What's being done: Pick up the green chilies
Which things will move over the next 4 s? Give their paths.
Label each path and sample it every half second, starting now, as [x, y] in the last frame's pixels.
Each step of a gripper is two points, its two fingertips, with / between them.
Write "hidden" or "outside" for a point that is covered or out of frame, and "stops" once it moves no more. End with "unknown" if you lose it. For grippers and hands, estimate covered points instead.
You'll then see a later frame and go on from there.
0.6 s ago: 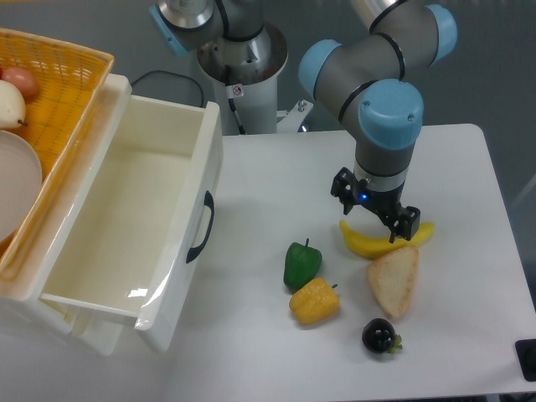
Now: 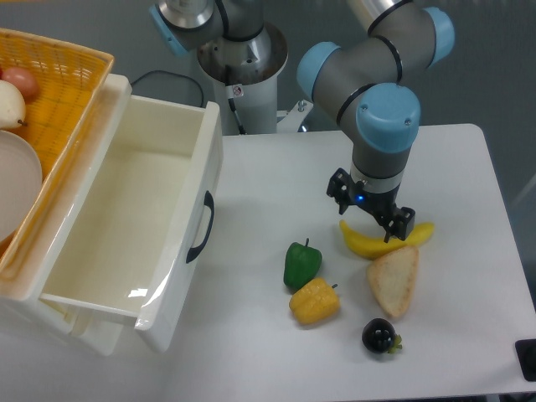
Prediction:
green bell pepper: [302, 265] [302, 265] [302, 265] [302, 265] [302, 265] [302, 265] [304, 264] [314, 261] [345, 245]
gripper: [388, 238]/[346, 212] [373, 233]/[331, 210] [343, 240]/[300, 226] [334, 247]/[291, 234] [325, 259]/[284, 247] [321, 262]/[286, 252] [312, 259]/[296, 255] [319, 254]/[309, 251] [353, 236]/[344, 231]

